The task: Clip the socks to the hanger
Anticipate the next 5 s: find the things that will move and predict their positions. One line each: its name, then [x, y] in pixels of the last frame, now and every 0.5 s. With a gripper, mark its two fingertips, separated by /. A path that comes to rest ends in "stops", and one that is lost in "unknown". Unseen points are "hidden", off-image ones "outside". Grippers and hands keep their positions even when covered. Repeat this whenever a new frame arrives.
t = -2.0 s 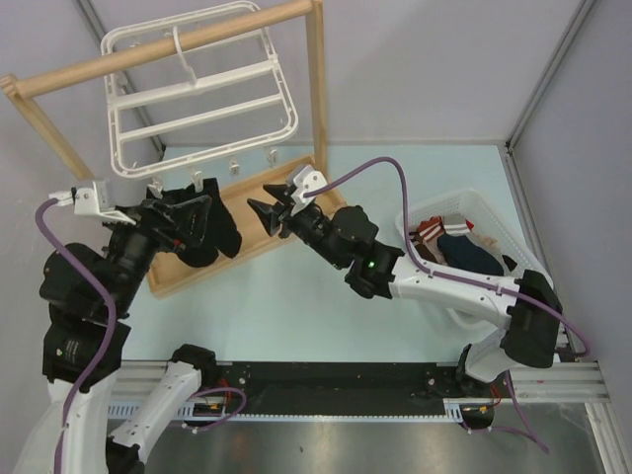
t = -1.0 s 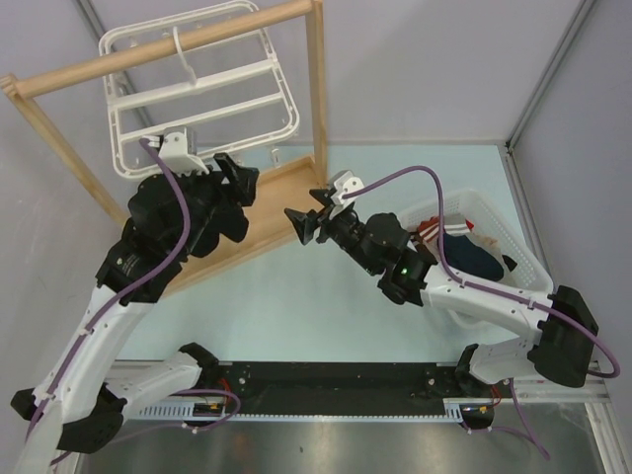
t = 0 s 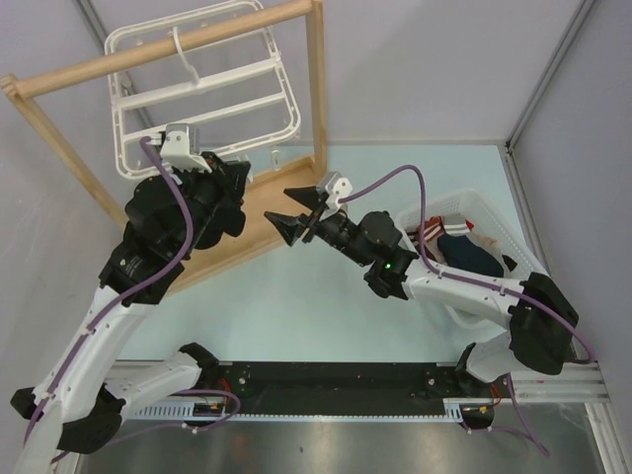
robot's left gripper: [242, 163]/[247, 163] [248, 163]/[252, 163] [248, 163]/[252, 163] [246, 163]/[250, 163] [217, 181]/[250, 172] [225, 176]/[255, 165] [222, 169]/[244, 159] [227, 170]/[245, 162] stops
robot's right gripper: [266, 211]/[284, 190] [251, 195]/[269, 173] [249, 183]/[260, 171] [252, 175]/[252, 174] [249, 177]/[250, 177] [250, 177]/[250, 177] [249, 177]/[250, 177] [244, 179]/[244, 179] stops

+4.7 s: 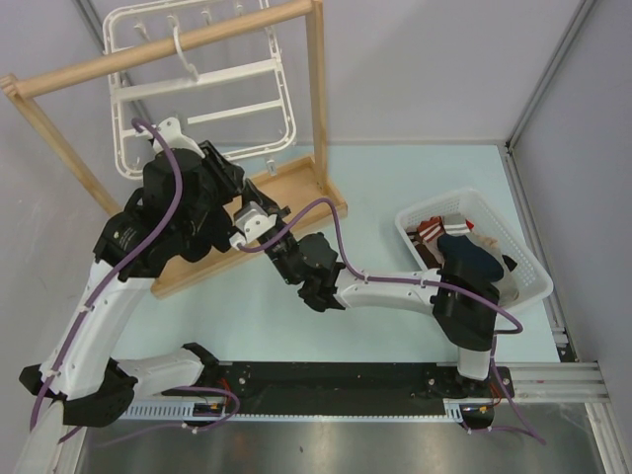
navy sock: [471, 258] [471, 258] [471, 258] [471, 258] [471, 258] [471, 258] [471, 258] [471, 253] [427, 229] [337, 209] [279, 211]
robot's left gripper: [227, 175]/[240, 169] [229, 175]/[239, 170] [232, 171]/[240, 167] [231, 167]/[238, 164] [228, 167]/[234, 164] [229, 168]/[236, 166] [227, 167]/[234, 165] [228, 167]/[235, 165] [232, 166]/[239, 164] [236, 163]/[242, 163] [241, 162]/[248, 162]
robot's right gripper: [243, 182]/[243, 182] [243, 184]/[243, 183] [241, 188]/[246, 183] [243, 218]/[266, 197] [349, 203]/[379, 189] [448, 209]/[474, 212] [452, 238]/[467, 241] [461, 241]/[461, 241] [441, 209]/[441, 209] [333, 199]/[333, 199] [280, 203]/[280, 203]

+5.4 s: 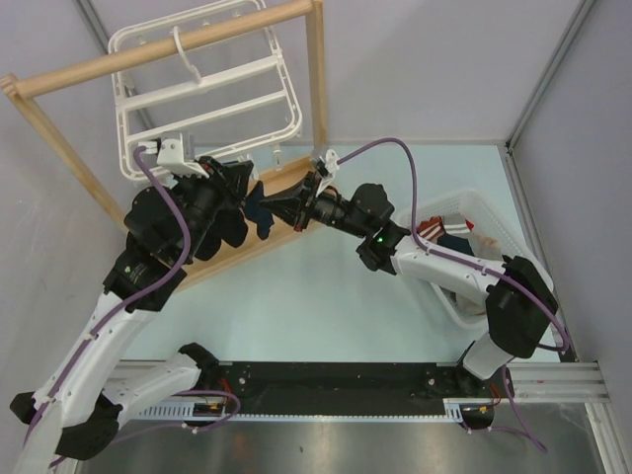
navy sock: [258, 209] [260, 204] [263, 200] [264, 197] [263, 195] [261, 195] [260, 198] [260, 198] [261, 198] [258, 195] [256, 195]
robot's left gripper: [243, 162]/[249, 162] [243, 162]/[249, 162] [243, 162]/[249, 162] [243, 163]/[249, 163] [243, 163]/[249, 163] [242, 163]/[249, 163] [241, 163]/[247, 163] [242, 164]/[249, 164] [248, 165]/[251, 166] [248, 168]/[253, 169] [216, 170]/[239, 173]
robot's right gripper: [261, 200]/[261, 200] [264, 192]/[264, 192] [266, 188]/[266, 188] [269, 185]/[269, 185] [267, 184]/[267, 184] [262, 183]/[262, 183] [261, 185]/[261, 185] [260, 184]/[260, 184] [259, 181]/[259, 181] [257, 181]/[257, 179] [253, 199]/[258, 181]

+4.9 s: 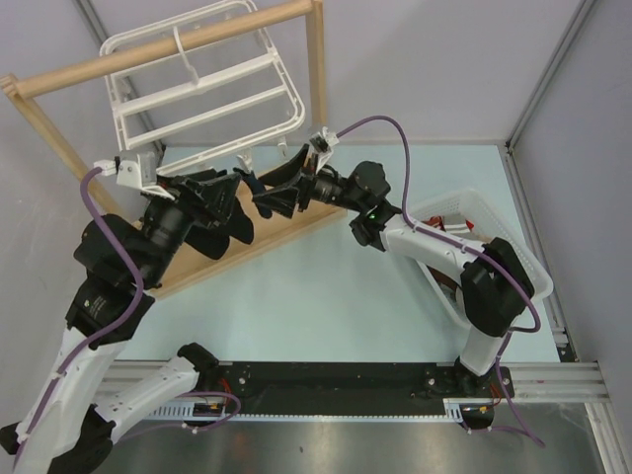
navy sock: [257, 194] [255, 196] [257, 192] [258, 194] [259, 194] [259, 195] [250, 201] [239, 204] [236, 202] [240, 203] [243, 202]
robot's left gripper: [217, 170]/[239, 172] [213, 172]/[242, 177] [220, 171]/[250, 176] [223, 171]/[253, 177] [226, 171]/[257, 177] [231, 171]/[260, 177] [249, 169]/[279, 176] [248, 163]/[278, 166] [259, 161]/[282, 161] [264, 157]/[273, 156] [261, 156]/[268, 155]
robot's right gripper: [253, 197]/[258, 179] [266, 192]/[279, 169] [274, 173]/[294, 153] [274, 165]/[294, 147] [270, 159]/[288, 143] [274, 152]/[278, 148] [267, 166]/[270, 162] [265, 172]/[268, 168] [265, 173]/[267, 169] [264, 173]/[267, 170] [283, 188]/[304, 169]

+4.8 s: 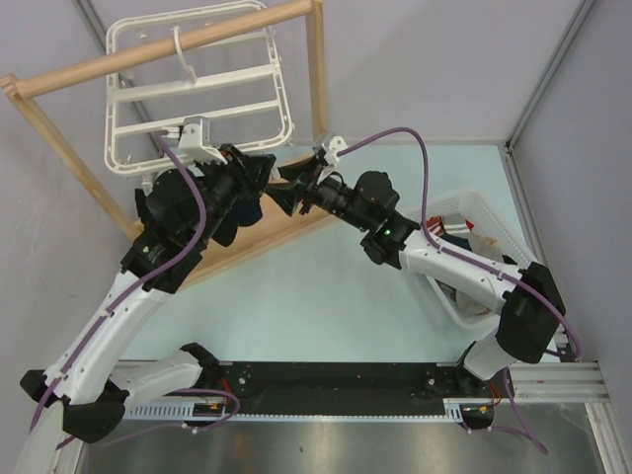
navy sock: [462, 264] [462, 264] [462, 264] [462, 264] [462, 263] [451, 235] [353, 209] [301, 206] [286, 196] stops
robot's right gripper: [262, 185]/[274, 170] [366, 172]/[394, 164] [450, 215]/[467, 218] [447, 241]/[459, 244] [453, 244]/[453, 244] [453, 214]/[453, 214] [352, 195]/[352, 195] [297, 199]/[297, 199] [283, 189]/[283, 189] stops

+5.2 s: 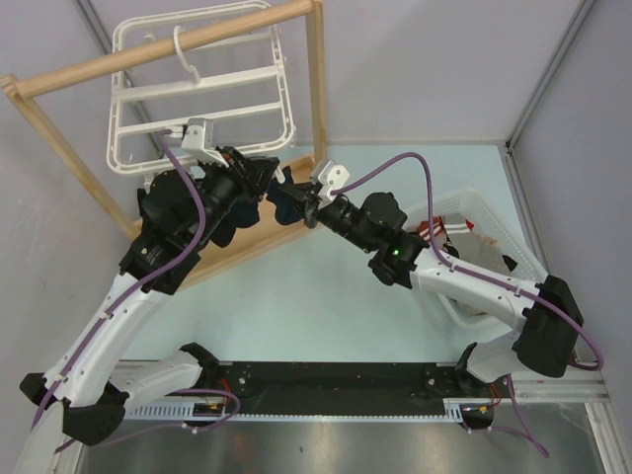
navy sock: [285, 198] [285, 197] [286, 198] [283, 200] [277, 190] [284, 188] stops
robot's left gripper: [271, 159]/[276, 159] [271, 159]/[276, 160] [270, 160]/[279, 161] [263, 167]/[288, 170] [239, 165]/[269, 167] [212, 181]/[246, 185] [152, 192]/[191, 189] [116, 216]/[162, 202] [169, 191]/[212, 187] [199, 181]/[238, 179] [180, 185]/[221, 180]
robot's right gripper: [278, 186]/[278, 186] [278, 185]/[278, 185] [278, 184]/[279, 183] [270, 190]/[284, 171] [290, 174]/[308, 155] [311, 160]/[334, 140] [307, 174]/[331, 152] [319, 207]/[343, 183] [332, 220]/[356, 196] [336, 224]/[361, 200] [357, 219]/[386, 200]

